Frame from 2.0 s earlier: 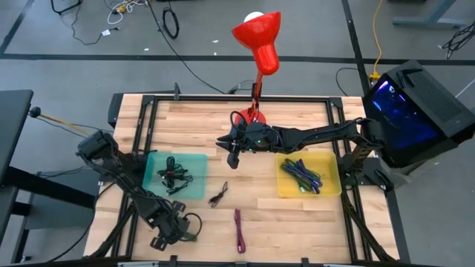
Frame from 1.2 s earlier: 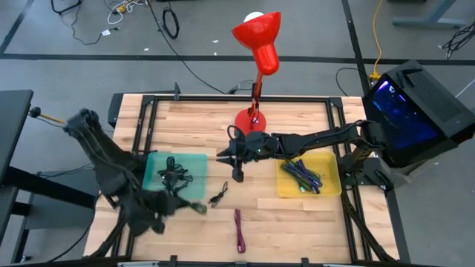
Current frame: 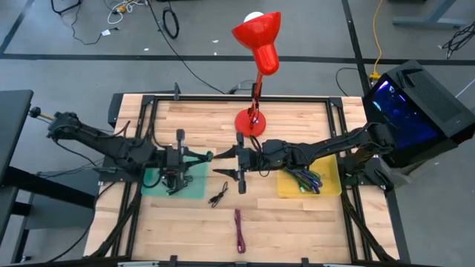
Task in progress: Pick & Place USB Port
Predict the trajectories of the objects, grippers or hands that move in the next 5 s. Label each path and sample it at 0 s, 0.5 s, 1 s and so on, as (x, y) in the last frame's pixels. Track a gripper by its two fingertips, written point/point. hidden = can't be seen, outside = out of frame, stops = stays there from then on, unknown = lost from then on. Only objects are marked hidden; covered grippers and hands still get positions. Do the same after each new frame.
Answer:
green coiled USB cable: (206, 156) (219, 150) (232, 143) (264, 152) (295, 165) hidden hidden hidden (315, 167) stops
robot's left gripper: (208, 158)/(208, 159) (224, 160)/(224, 160) (223, 154)/(223, 161) (205, 154)/(205, 161) (198, 156)/(199, 162) stops
robot's right gripper: (213, 169)/(213, 157) (212, 156)/(214, 147) (222, 144)/(222, 143) (271, 146)/(272, 145) (300, 157)/(301, 156) (307, 165)/(313, 160) (281, 172)/(289, 163) (247, 182)/(250, 173) (233, 189)/(235, 180) (230, 190)/(232, 181) (226, 192)/(228, 183)

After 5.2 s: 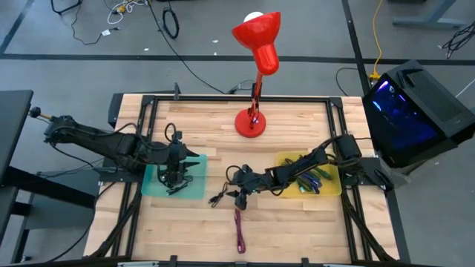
black coiled USB cable: (218, 194) (218, 194) (217, 197) (221, 178) (221, 170) (220, 164) (221, 164) (220, 160) (198, 160) (180, 172) (177, 176)
robot's left gripper: (200, 156)/(200, 162) (200, 156)/(200, 162) (200, 156)/(200, 162) (200, 160)/(200, 166) (212, 163)/(212, 169) (218, 164)/(219, 169) (221, 167)/(221, 167) (219, 163)/(219, 163) (196, 160)/(196, 160) (173, 171)/(173, 171) (171, 170)/(173, 179)
robot's right gripper: (226, 194)/(229, 185) (222, 195)/(224, 186) (224, 194)/(224, 194) (229, 176)/(229, 176) (228, 160)/(228, 160) (228, 160)/(228, 160) (228, 160)/(228, 160) (229, 158)/(229, 158) (232, 152)/(232, 151) (233, 153)/(234, 152) (233, 165)/(233, 165)

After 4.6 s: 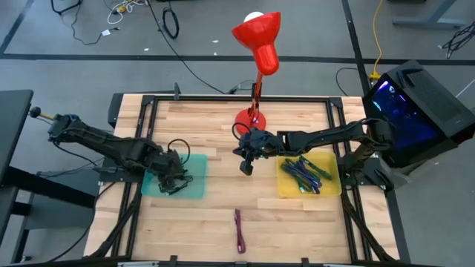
maroon coiled USB cable: (240, 231) (240, 231) (240, 231) (240, 231) (240, 231) (239, 232) (237, 232) (236, 233) (238, 230) (237, 220) (253, 192)
robot's left gripper: (171, 172)/(171, 175) (174, 171)/(176, 181) (187, 181)/(187, 192) (189, 180)/(189, 192) stops
robot's right gripper: (233, 153)/(234, 152) (233, 173)/(233, 173) (240, 213)/(240, 209) (238, 228)/(240, 220) (239, 227)/(241, 219) (238, 226)/(241, 219) (233, 227)/(237, 220) (231, 225)/(234, 218) (229, 222)/(232, 217) (227, 212)/(227, 212) (239, 184)/(239, 184)

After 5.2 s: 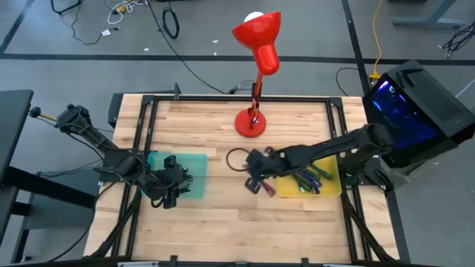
maroon coiled USB cable: (260, 181) (302, 177) (307, 182) stops
robot's left gripper: (190, 178)/(190, 190) (190, 179)/(190, 191) (190, 179)/(190, 191) (190, 178)/(191, 190) (192, 162)/(194, 174) (173, 138)/(176, 151) (168, 136)/(170, 149) (173, 145)/(173, 158) (173, 146)/(174, 159) (173, 140)/(175, 153) (179, 134)/(184, 145)
robot's right gripper: (248, 172)/(248, 172) (292, 161)/(292, 161) (304, 165)/(305, 164) (295, 168)/(300, 164) (269, 169)/(274, 162) (268, 142)/(273, 135) (277, 139)/(279, 135) (279, 144)/(280, 141) (279, 144)/(280, 141) (290, 144)/(290, 141) (294, 147)/(294, 144)

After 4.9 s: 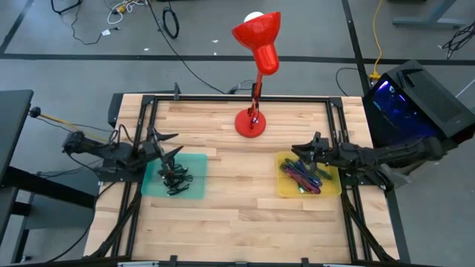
robot's left gripper: (179, 135)/(184, 146) (177, 129)/(183, 139) (176, 125)/(182, 135) (176, 126)/(182, 135) (176, 126)/(182, 135) (172, 119)/(179, 127) (166, 115)/(175, 121) (184, 165)/(178, 177) (187, 154)/(184, 165) stops
robot's right gripper: (291, 149)/(291, 147) (311, 130)/(311, 128) (305, 135)/(306, 132) (299, 143)/(300, 140) stops

